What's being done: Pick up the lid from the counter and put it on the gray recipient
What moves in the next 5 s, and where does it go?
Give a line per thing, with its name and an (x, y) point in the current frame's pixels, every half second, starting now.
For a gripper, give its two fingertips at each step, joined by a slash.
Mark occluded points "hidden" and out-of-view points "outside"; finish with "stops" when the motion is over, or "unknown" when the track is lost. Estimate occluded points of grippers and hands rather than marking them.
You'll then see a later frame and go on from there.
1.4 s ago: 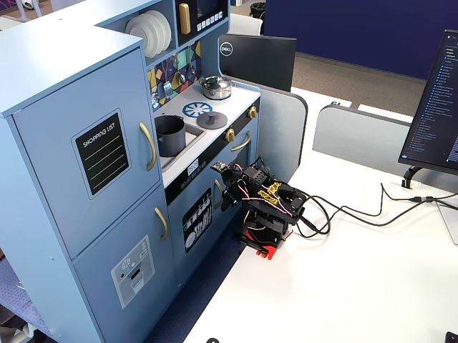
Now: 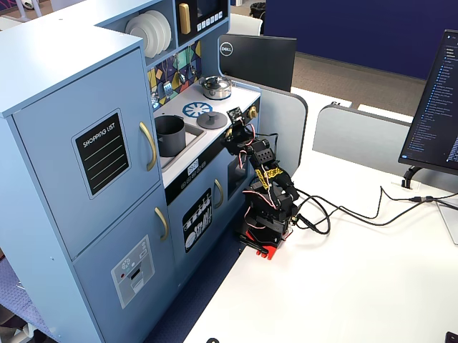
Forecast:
gray pot lid: (212, 120) (212, 120) (212, 120) (212, 120) (212, 121) (213, 120) (206, 107) (186, 104) (172, 115) (167, 121) (167, 123)
black robot gripper: (221, 142)/(224, 141) (214, 134)/(220, 132) (207, 125)/(217, 123) (202, 119)/(216, 116) (202, 120)/(215, 116) (208, 118)/(215, 116) (202, 105)/(207, 102) (183, 102)/(187, 99) (169, 114)/(172, 110) (163, 119)/(166, 116) (160, 122)/(164, 118)

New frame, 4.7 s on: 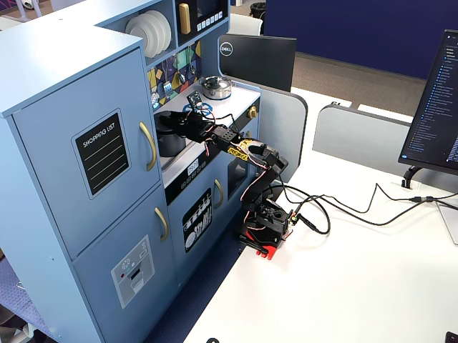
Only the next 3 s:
black robot gripper: (160, 120)/(164, 116) (160, 123)/(164, 119) (159, 124)/(164, 118) (161, 126)/(167, 117) (181, 143)/(185, 135) (211, 180)/(213, 176) (221, 212)/(223, 210)

